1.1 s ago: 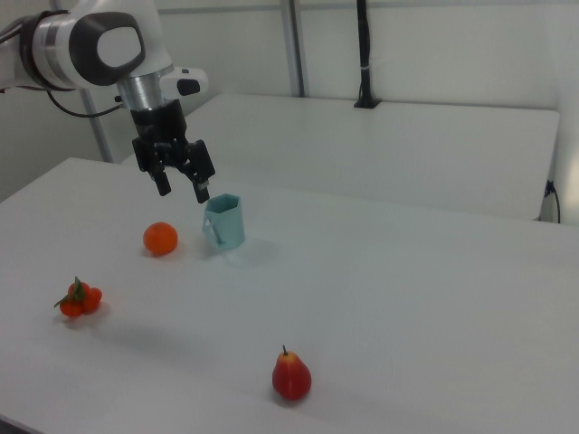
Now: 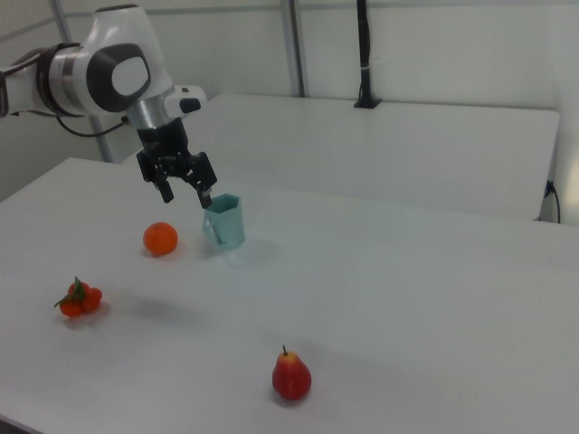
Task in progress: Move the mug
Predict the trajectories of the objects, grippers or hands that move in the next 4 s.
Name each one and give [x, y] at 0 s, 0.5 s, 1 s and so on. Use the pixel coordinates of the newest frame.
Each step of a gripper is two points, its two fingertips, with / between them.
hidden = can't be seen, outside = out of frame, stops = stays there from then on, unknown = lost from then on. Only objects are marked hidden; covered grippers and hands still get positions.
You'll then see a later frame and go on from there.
light blue mug: [223, 222] [223, 222] [223, 222] [227, 218] [231, 214] [228, 234] [223, 260] [218, 287] [218, 287]
gripper: [206, 206]/[172, 201] [218, 218]/[185, 213] [219, 236]/[191, 229] [214, 239]/[202, 235] [218, 233]/[210, 231] [226, 243]/[218, 239] [205, 295]/[197, 291] [202, 307]/[185, 298] [187, 248]/[155, 239]

